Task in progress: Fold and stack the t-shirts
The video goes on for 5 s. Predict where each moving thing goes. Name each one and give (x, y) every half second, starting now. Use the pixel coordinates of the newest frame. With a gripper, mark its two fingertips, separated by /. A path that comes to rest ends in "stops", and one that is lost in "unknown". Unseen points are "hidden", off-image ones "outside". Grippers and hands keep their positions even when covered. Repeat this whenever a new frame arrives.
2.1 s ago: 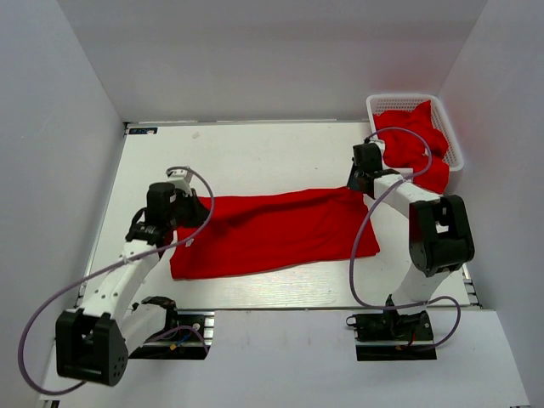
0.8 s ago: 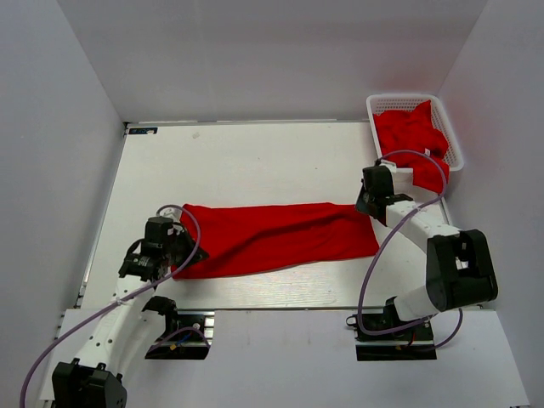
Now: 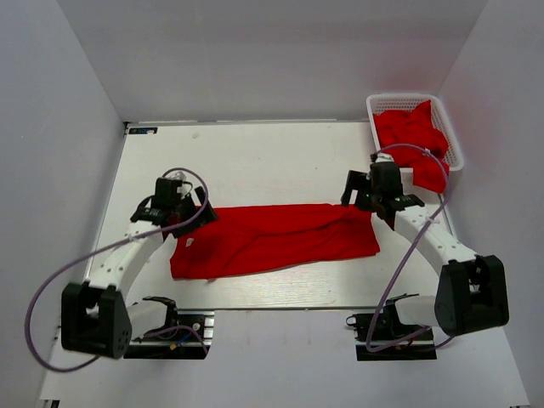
red t-shirt: (273, 238) (273, 238) (271, 239) (268, 238) (266, 237) (265, 237) (264, 237) (264, 236) stops
robot's left gripper: (195, 229)/(218, 218) (205, 220)/(227, 211) (203, 219)/(225, 210) (199, 215)/(222, 206) stops
robot's right gripper: (343, 198)/(367, 202) (323, 207)/(346, 208) (361, 222)/(386, 231) (367, 218)/(382, 223) (359, 229)/(372, 235) (358, 234)/(368, 239) (359, 236)/(359, 236) (366, 213)/(366, 213) (365, 214)/(365, 214) (364, 213)/(374, 217) (345, 205)/(358, 209)

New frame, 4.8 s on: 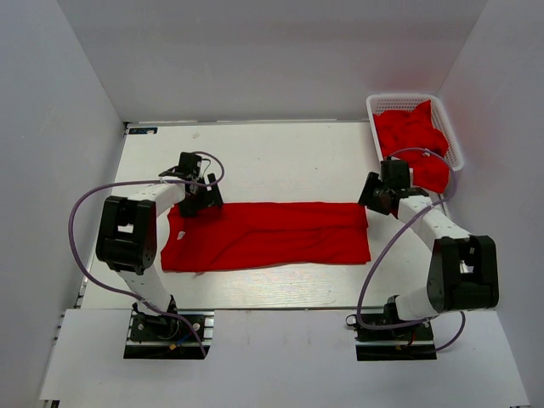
red t-shirt: (264, 235) (261, 229) (273, 211) (283, 212) (283, 212) (283, 212) (283, 210) (290, 202) (296, 194) stops
robot's left gripper: (195, 214)/(219, 207) (198, 206)/(221, 199) (243, 141)/(260, 137) (285, 141)/(302, 141) (263, 109)/(284, 110) (184, 162)/(212, 155) (205, 209)/(230, 204) (218, 224)/(242, 221) (234, 236)/(256, 236) (252, 255)/(273, 262) (257, 256)/(274, 263)
robot's right gripper: (359, 202)/(372, 207) (335, 211)/(356, 219) (308, 255)/(327, 252) (298, 291)/(312, 281) (290, 225)/(312, 215) (254, 158)/(277, 153) (264, 169)/(286, 167) (288, 150)/(309, 155) (289, 150)/(312, 149) (332, 233)/(358, 238) (328, 259)/(351, 263)

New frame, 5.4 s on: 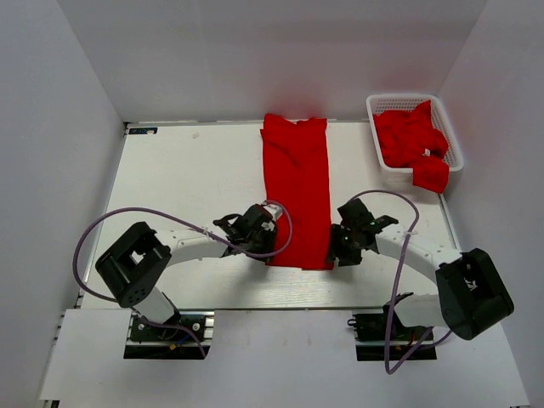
red t-shirt: (297, 193) (296, 190) (296, 187) (295, 178) (295, 172) (294, 167) stops
robot's left gripper: (267, 256)/(274, 259) (271, 261)/(271, 261) (281, 247)/(281, 247) (273, 208)/(273, 208) (268, 187)/(268, 187) (269, 178)/(269, 178) (267, 173)/(270, 173) (247, 174)/(270, 172) (233, 191)/(258, 189) (215, 211)/(241, 209) (224, 204)/(249, 203)
robot's right gripper: (326, 261)/(338, 263) (329, 261)/(329, 261) (328, 236)/(328, 236) (329, 209)/(329, 209) (331, 184)/(331, 184) (329, 169)/(329, 169) (327, 164)/(327, 164) (312, 161)/(335, 160) (297, 182)/(319, 179) (257, 178)/(276, 175) (277, 160)/(299, 158)

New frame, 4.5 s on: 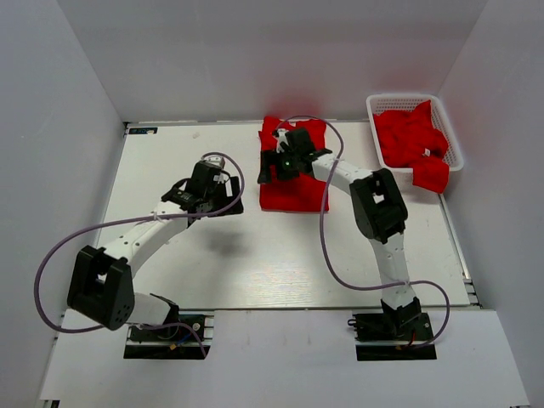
red t-shirt: (294, 166) (294, 166) (294, 166) (294, 166) (294, 166) (294, 166) (292, 176) (288, 186) (288, 175) (286, 170) (284, 169)
robot's left gripper: (216, 210)/(242, 208) (222, 206)/(247, 204) (246, 194)/(269, 195) (252, 200)/(272, 203) (268, 201)/(271, 201) (271, 201)/(272, 201) (267, 216)/(267, 216) (269, 220)/(269, 220) (270, 183)/(271, 183) (260, 160)/(260, 160) (257, 155)/(258, 155)
robot's right gripper: (259, 181)/(277, 177) (272, 157)/(294, 155) (329, 184)/(355, 186) (328, 197)/(352, 199) (320, 203)/(337, 205) (319, 206)/(328, 207) (327, 216)/(327, 216) (331, 219)/(331, 219) (330, 177)/(330, 177) (323, 151)/(323, 151) (317, 146)/(317, 146)

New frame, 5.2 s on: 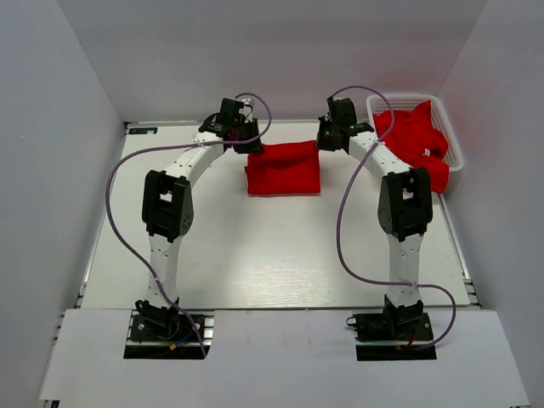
robot's left gripper: (255, 151)/(262, 150) (232, 153)/(255, 150) (213, 185)/(237, 182) (202, 190)/(228, 186) (211, 180)/(236, 179) (240, 169)/(256, 170) (246, 162)/(260, 163) (247, 139)/(261, 141) (245, 146)/(259, 148) (256, 145)/(256, 145) (251, 154)/(251, 154)
robot's right gripper: (317, 146)/(317, 146) (311, 142)/(333, 143) (283, 168)/(302, 164) (264, 164)/(283, 160) (263, 135)/(283, 130) (318, 126)/(344, 129) (316, 146)/(339, 148) (309, 139)/(330, 140) (307, 137)/(328, 139) (308, 138)/(318, 139) (312, 139)/(312, 139)

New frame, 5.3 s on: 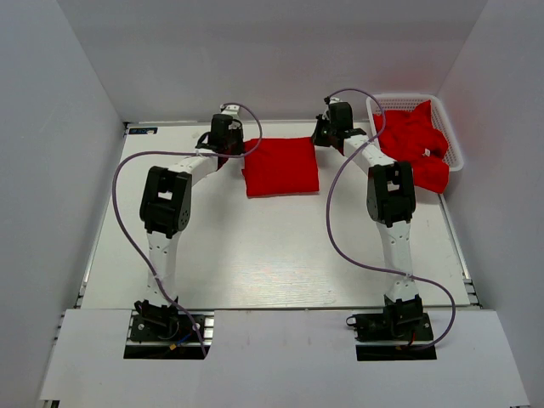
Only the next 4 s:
red t-shirt: (280, 167) (280, 167) (280, 167) (278, 166) (270, 165) (248, 162) (185, 151) (161, 146) (158, 145)
robot's left gripper: (242, 145)/(242, 145) (238, 142)/(245, 142) (226, 138)/(249, 138) (233, 161)/(255, 161) (248, 165)/(248, 165) (221, 157)/(221, 157) (159, 133)/(159, 133) (124, 122)/(148, 125) (137, 122)/(165, 123)
robot's right gripper: (312, 140)/(312, 140) (306, 139)/(315, 140) (306, 126)/(327, 127) (316, 151)/(338, 152) (319, 152)/(341, 154) (325, 161)/(348, 163) (331, 159)/(355, 161) stops

